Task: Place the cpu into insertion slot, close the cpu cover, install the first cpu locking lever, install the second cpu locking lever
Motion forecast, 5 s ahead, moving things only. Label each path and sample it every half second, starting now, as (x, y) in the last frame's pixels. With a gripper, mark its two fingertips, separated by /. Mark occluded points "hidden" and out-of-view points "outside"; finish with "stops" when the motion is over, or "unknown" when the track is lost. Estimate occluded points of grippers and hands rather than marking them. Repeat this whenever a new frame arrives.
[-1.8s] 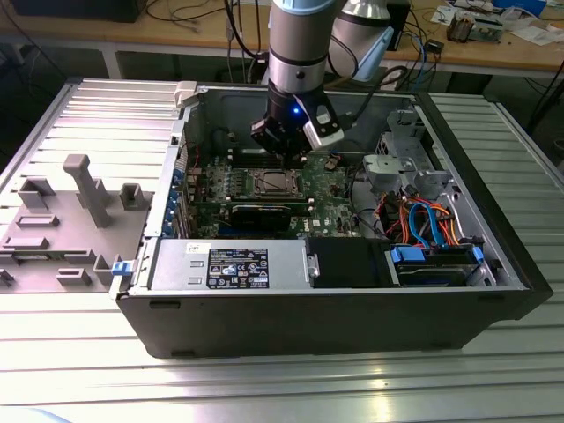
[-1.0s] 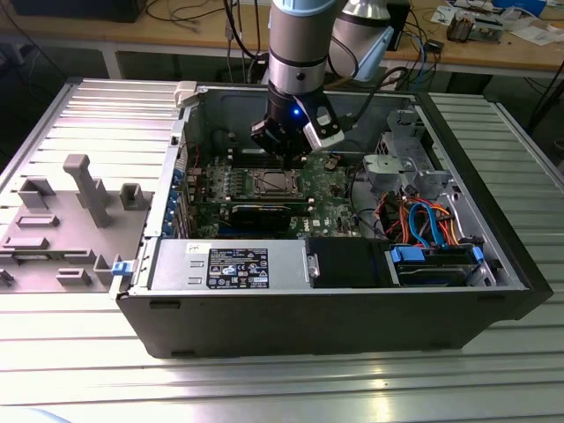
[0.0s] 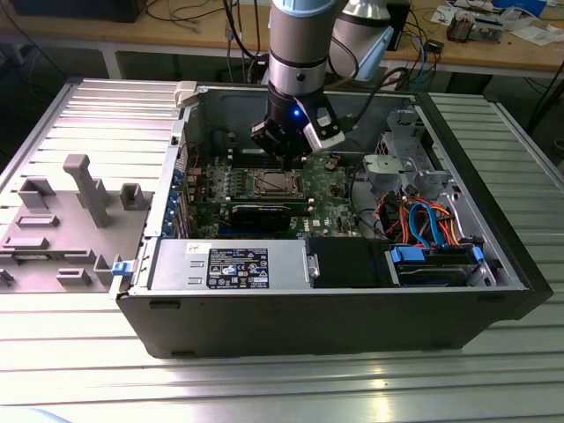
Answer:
metal cpu locking lever: (293, 182) (293, 182) (293, 182) (293, 182) (293, 183) (292, 183) (288, 185) (284, 187) (281, 189) (278, 192) (276, 193)
gripper: (287, 170)/(287, 170) (287, 169)/(287, 169) (287, 172)/(287, 172) (287, 172)/(287, 172) (287, 175)/(287, 175) (285, 179)/(284, 179) (281, 182)/(281, 182) (277, 184)/(276, 184) (271, 186)/(271, 186) (265, 188)/(265, 188) (261, 189)/(261, 189)

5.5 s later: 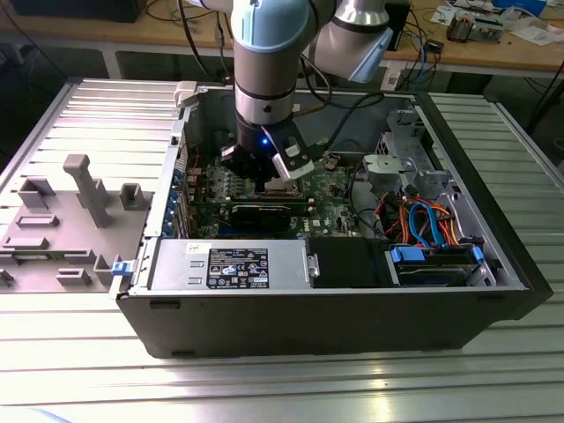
gripper: (261, 190)/(260, 190) (259, 191)/(258, 191) (257, 193)/(256, 193) (255, 194)/(255, 195) (253, 194)/(253, 194) stops

